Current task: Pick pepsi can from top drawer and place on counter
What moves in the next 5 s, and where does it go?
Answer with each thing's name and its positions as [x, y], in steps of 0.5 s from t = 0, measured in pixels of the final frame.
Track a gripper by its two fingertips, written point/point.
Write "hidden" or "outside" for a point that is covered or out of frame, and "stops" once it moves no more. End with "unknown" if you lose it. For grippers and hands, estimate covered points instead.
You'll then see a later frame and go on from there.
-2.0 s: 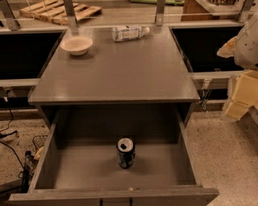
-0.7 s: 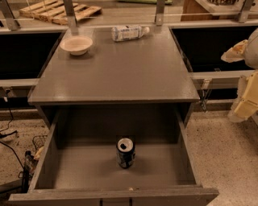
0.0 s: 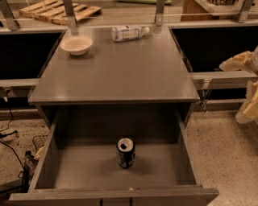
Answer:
robot gripper: [221, 67]/[238, 120] [213, 69]/[234, 117] [203, 71]/[225, 115] [206, 80]/[232, 128] [215, 105]/[251, 165] [213, 104]/[247, 163] [204, 101]/[235, 156] [197, 103]/[227, 156] [189, 105]/[220, 157] [179, 114]/[210, 165] [175, 112]/[203, 161]

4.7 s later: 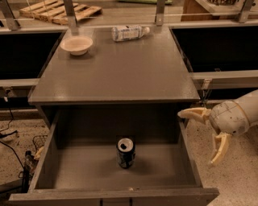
robot gripper: [178, 114]/[209, 165] [174, 110]/[200, 159] [171, 111]/[194, 159] [168, 115]/[190, 164] [164, 120]/[186, 169] [159, 118]/[179, 166] [156, 118]/[175, 165] [151, 118]/[170, 165] [141, 119]/[162, 168] [135, 119]/[158, 169] [134, 119]/[155, 167]

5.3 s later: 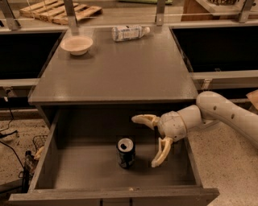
robot gripper: [132, 120]/[153, 166] [132, 119]/[151, 166] [131, 119]/[149, 166] [130, 119]/[148, 167] [127, 120]/[146, 168] [125, 122]/[144, 169] [119, 126]/[140, 173] [119, 127]/[139, 173] [115, 128]/[136, 174] [113, 133]/[130, 171] [113, 145]/[119, 161]

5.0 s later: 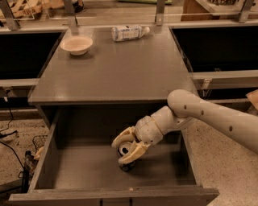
blue pepsi can: [127, 156] [127, 156] [127, 155] [127, 152] [127, 147] [132, 140] [133, 137] [138, 126] [144, 124] [144, 122] [147, 106]
robot gripper: [113, 145]/[119, 161] [113, 146]/[119, 159] [113, 146]/[118, 157] [113, 144]/[117, 154] [112, 138]/[117, 149] [117, 131]/[123, 142] [118, 128]/[123, 138] [124, 116]/[128, 126] [130, 114]/[135, 125] [130, 111]/[135, 122] [132, 95]/[137, 105]

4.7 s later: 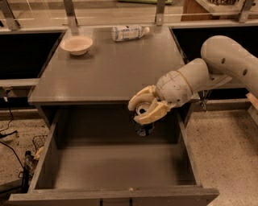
blue pepsi can: [144, 119] [149, 99] [150, 88] [148, 80] [147, 72] [142, 73] [139, 73] [137, 72] [133, 71] [129, 72] [123, 71]
robot gripper: [130, 109]/[135, 119] [133, 88]/[138, 98] [133, 76]/[138, 86] [132, 68]/[137, 77] [131, 60]/[136, 69] [128, 60]/[132, 68] [125, 59]/[130, 67] [124, 57]/[128, 65] [119, 57]/[123, 64] [115, 57]/[118, 64] [109, 57]/[112, 63]

